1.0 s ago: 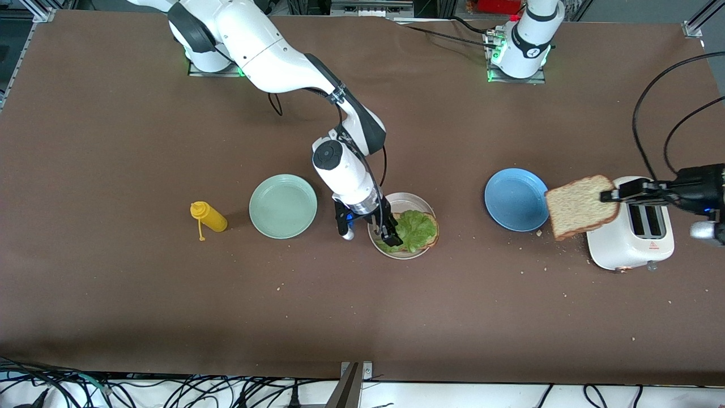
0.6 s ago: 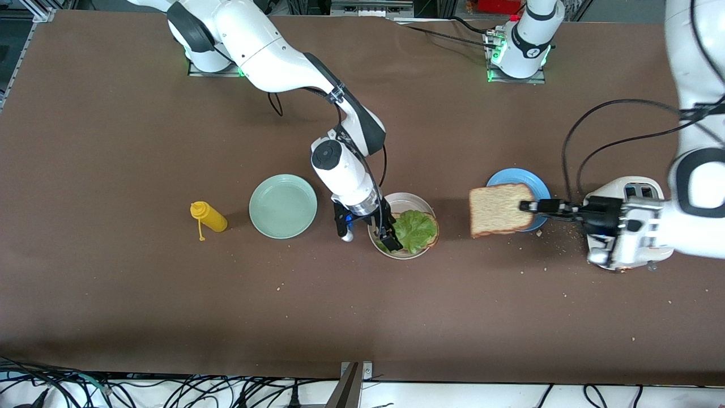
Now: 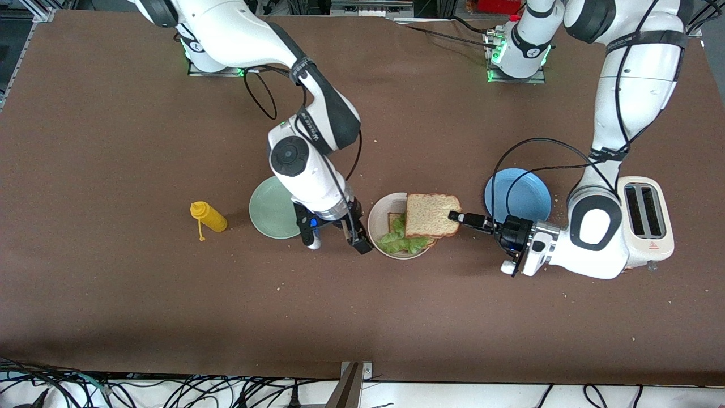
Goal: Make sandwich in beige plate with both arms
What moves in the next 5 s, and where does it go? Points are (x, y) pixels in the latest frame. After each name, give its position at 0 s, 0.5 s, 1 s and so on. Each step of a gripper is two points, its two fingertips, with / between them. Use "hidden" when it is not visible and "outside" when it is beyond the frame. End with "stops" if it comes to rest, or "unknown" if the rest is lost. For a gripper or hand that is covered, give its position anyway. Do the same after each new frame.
slice of bread: (433, 215) (405, 221) (404, 228) stops
robot's left gripper: (448, 214)/(448, 214) (419, 219)/(420, 220) (419, 222)/(425, 225) (433, 225)/(453, 230) (491, 232)/(519, 236) (562, 211)/(599, 214) (584, 187)/(622, 188) (597, 181)/(637, 175) (598, 170)/(639, 165) (603, 142)/(645, 139) (609, 136)/(652, 133)
robot's right gripper: (359, 218)/(369, 247) (296, 209)/(315, 237) (195, 208)/(228, 224) (128, 210)/(169, 213) (116, 218)/(157, 215) (102, 216)/(145, 212) (103, 216)/(147, 211) (105, 216)/(148, 211) (106, 215)/(148, 211) (104, 212)/(147, 211) (103, 201)/(145, 203)

